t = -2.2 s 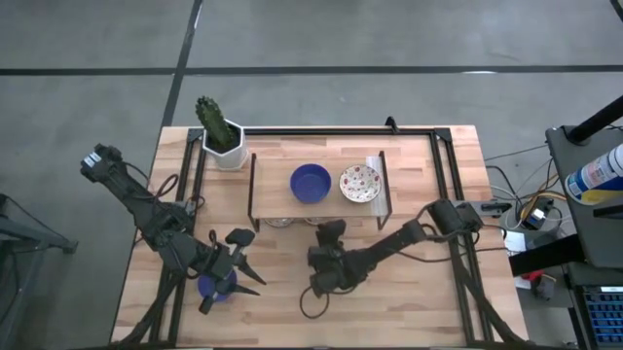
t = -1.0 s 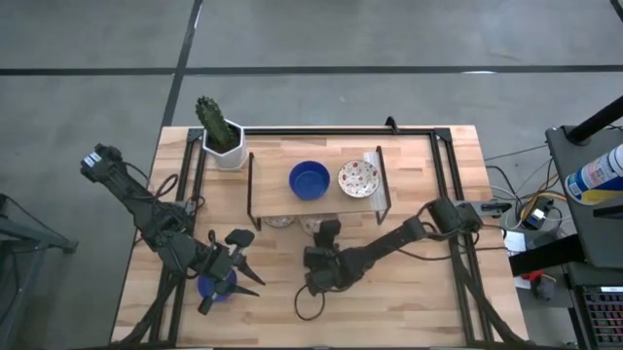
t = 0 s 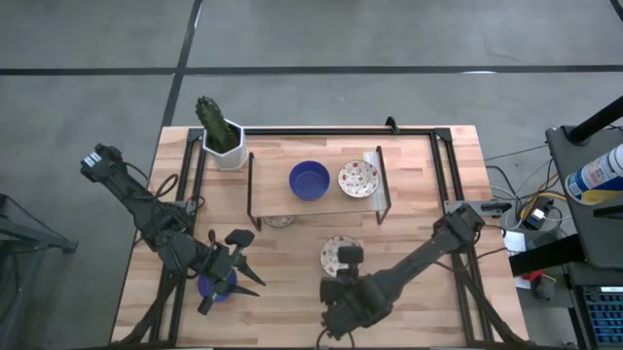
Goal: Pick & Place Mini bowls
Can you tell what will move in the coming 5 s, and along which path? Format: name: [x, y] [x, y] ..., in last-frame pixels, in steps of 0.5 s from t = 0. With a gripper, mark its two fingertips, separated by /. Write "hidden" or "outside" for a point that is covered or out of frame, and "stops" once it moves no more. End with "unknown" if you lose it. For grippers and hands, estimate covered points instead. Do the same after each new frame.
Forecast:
white floral mini bowl: [342, 257] [340, 241] [342, 213] [346, 183] [351, 166] [359, 167] [366, 169] [364, 170] [358, 170] [357, 173] [356, 175]
robot's right gripper: [338, 276]/[338, 275] [336, 264]/[336, 263] [336, 226]/[337, 226] [338, 197]/[338, 196] [338, 178]/[338, 177] [342, 181]/[342, 180] [358, 185]/[359, 185] [356, 185]/[356, 185] [350, 187]/[350, 187] [350, 191]/[350, 191] [349, 193]/[349, 193]

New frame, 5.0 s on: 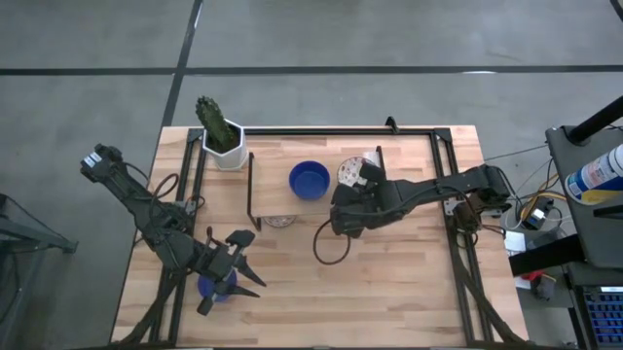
robot's right gripper: [349, 193]/[349, 193] [350, 192]/[350, 192] [346, 193]/[348, 190] [343, 199]/[347, 190] [348, 189]/[351, 183] [351, 190]/[354, 184] [351, 192]/[354, 186] [352, 190]/[355, 184] [363, 188]/[366, 182] [364, 188]/[367, 182] [344, 220]/[346, 213]

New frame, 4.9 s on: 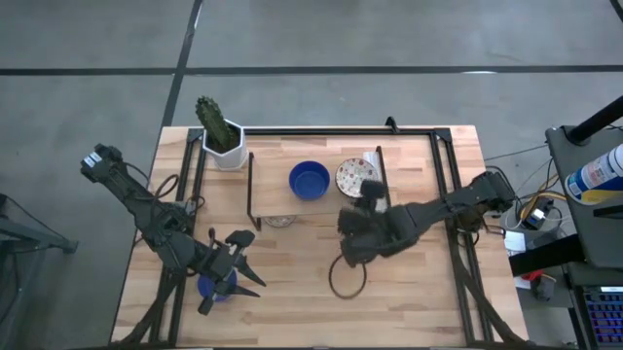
white floral mini bowl: [279, 212] [279, 212] [279, 212] [279, 212] [279, 212] [279, 212] [279, 212] [279, 212] [279, 211] [283, 218] [288, 225]
robot's left gripper: [265, 287]/[260, 296] [266, 285]/[262, 293] [278, 271]/[277, 279] [278, 256]/[278, 263] [275, 236]/[276, 242] [277, 228]/[278, 234] [277, 225]/[278, 231] [281, 226]/[281, 232] [280, 222]/[281, 228] [280, 226]/[280, 227] [284, 234]/[284, 234]
robot's right gripper: [350, 209]/[351, 202] [341, 249]/[342, 241] [352, 269]/[352, 262] [356, 283]/[357, 275] [355, 284]/[355, 277] [354, 286]/[354, 278] stops

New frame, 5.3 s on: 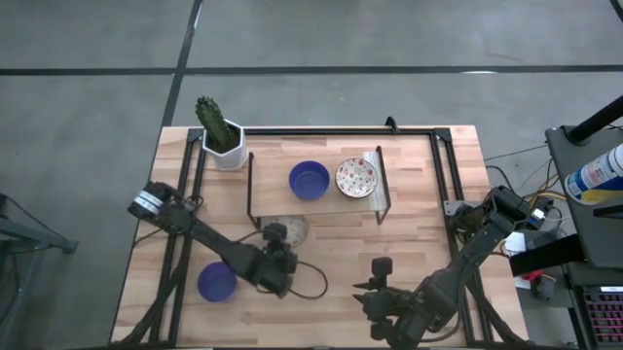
white floral mini bowl: [290, 229] [298, 248] [305, 266] [310, 281] [315, 294] [319, 294] [322, 290] [324, 265] [332, 233] [338, 212] [340, 197]
robot's left gripper: [289, 245]/[289, 245] [295, 265]/[295, 265] [296, 287]/[296, 287] [299, 308]/[299, 308] [303, 312]/[303, 312] [304, 311]/[304, 311] [313, 302]/[311, 303] [320, 280]/[318, 285] [316, 269]/[316, 275] [316, 285]/[315, 290] [300, 288]/[298, 294]
robot's right gripper: [353, 294]/[354, 286] [353, 299]/[352, 292] [344, 302]/[341, 292] [336, 302]/[332, 293] [333, 306]/[330, 297] [334, 310]/[332, 305] [332, 308]/[332, 308] [330, 290]/[330, 290] [332, 251]/[332, 251] [336, 231]/[336, 231] [340, 218]/[340, 218]

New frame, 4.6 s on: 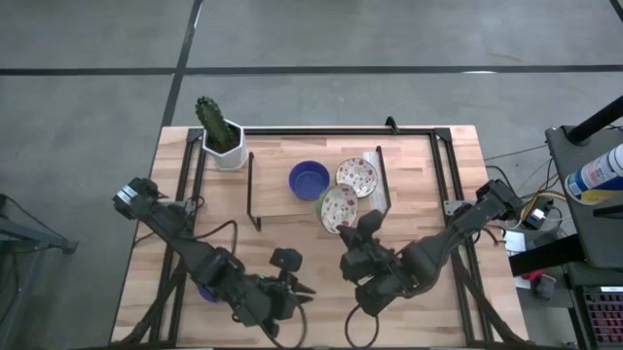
white floral mini bowl: [339, 208] [341, 194] [352, 173] [356, 167] [357, 170] stops
robot's left gripper: [315, 291]/[314, 296] [295, 285]/[293, 290] [285, 281]/[283, 286] stops
robot's right gripper: [337, 228]/[337, 228] [340, 216]/[340, 216] [352, 190]/[352, 190] [358, 186]/[358, 186] [360, 191]/[360, 191] [364, 194]/[364, 194] [362, 195]/[362, 193] [361, 195]/[360, 186] stops

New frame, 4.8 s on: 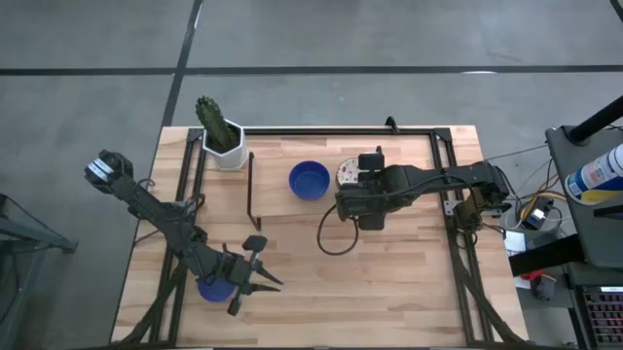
robot's left gripper: [282, 284]/[280, 290] [282, 284]/[280, 290] [282, 286]/[280, 291] [281, 286]/[279, 291] [281, 286]/[279, 291] [281, 286]/[279, 292] [281, 286]/[279, 292] [281, 286]/[279, 292] [281, 287]/[279, 292] [281, 287]/[279, 292] [275, 298]/[274, 303]
robot's right gripper: [361, 192]/[361, 184] [362, 192]/[362, 184] [365, 183]/[366, 175] [382, 179]/[383, 172] [377, 182]/[378, 176] [376, 183]/[377, 179] [376, 185]/[377, 181] [376, 186]/[376, 182] [375, 183]/[376, 180] [376, 186]/[376, 186] [380, 204]/[380, 204]

